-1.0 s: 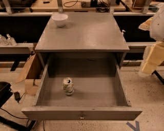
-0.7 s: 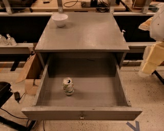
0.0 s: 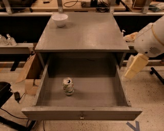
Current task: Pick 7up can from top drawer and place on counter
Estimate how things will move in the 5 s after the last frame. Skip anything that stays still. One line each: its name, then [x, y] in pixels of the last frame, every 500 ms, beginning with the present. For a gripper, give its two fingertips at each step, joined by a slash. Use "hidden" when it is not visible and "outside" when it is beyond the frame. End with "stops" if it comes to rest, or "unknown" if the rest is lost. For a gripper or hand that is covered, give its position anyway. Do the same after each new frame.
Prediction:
7up can: [68, 87] [68, 87] [68, 87] [68, 87] [68, 87] [68, 87] [68, 87] [68, 87] [68, 87] [72, 78] [76, 68]
robot gripper: [124, 79]/[124, 38] [110, 82]/[112, 46] [102, 82]/[105, 48] [94, 83]/[98, 51] [85, 87]/[89, 57] [75, 91]/[80, 62] [69, 95]/[75, 66] [67, 95]/[72, 69] [64, 91]/[67, 75] [67, 80]/[70, 66] [70, 70]/[72, 57]

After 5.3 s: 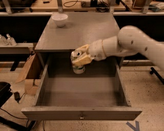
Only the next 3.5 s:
7up can: [78, 62] [82, 46] [86, 30] [90, 21] [93, 26] [96, 31] stops
robot gripper: [73, 63]/[74, 51] [76, 45]/[78, 36] [80, 27]/[82, 21] [84, 17]/[86, 13] [88, 22]/[90, 18] [91, 27]/[93, 23] [91, 29]/[93, 25] [91, 29]/[93, 24]

